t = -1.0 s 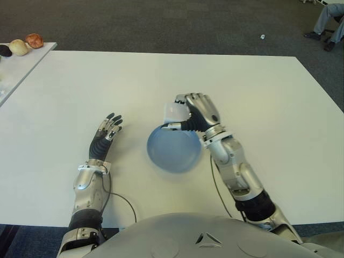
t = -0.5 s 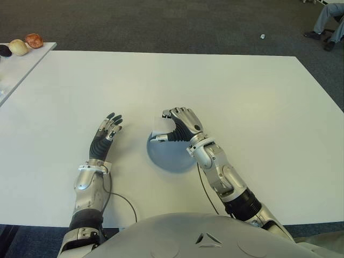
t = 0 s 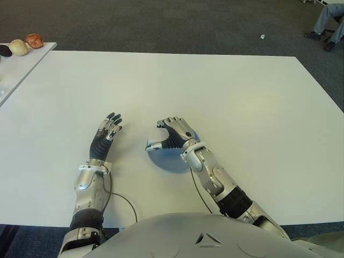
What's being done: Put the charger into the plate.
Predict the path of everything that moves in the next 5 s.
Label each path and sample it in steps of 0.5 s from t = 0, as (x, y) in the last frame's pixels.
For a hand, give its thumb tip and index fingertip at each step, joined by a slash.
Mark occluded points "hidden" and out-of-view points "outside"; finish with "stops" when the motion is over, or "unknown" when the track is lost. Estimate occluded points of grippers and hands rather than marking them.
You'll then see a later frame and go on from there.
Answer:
white charger: (159, 135) (160, 137) (162, 137) (166, 134) (170, 133) (173, 134) (173, 136) stops
right robot hand: (146, 149)/(157, 127) (147, 151)/(158, 128) (149, 149)/(160, 127) (153, 145)/(164, 124) (158, 144)/(168, 123) (160, 144)/(169, 121) (161, 140)/(167, 117) (162, 137)/(167, 113) (165, 131)/(172, 105) (173, 126)/(183, 102) (189, 125)/(202, 105)

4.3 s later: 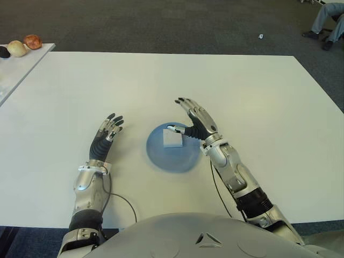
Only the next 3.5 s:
right robot hand: (167, 127)/(175, 101) (183, 125)/(194, 104) (198, 124)/(214, 106) (214, 123)/(234, 109) (208, 124)/(227, 108) (204, 125)/(222, 108) (201, 126)/(217, 108) (197, 127)/(211, 109)

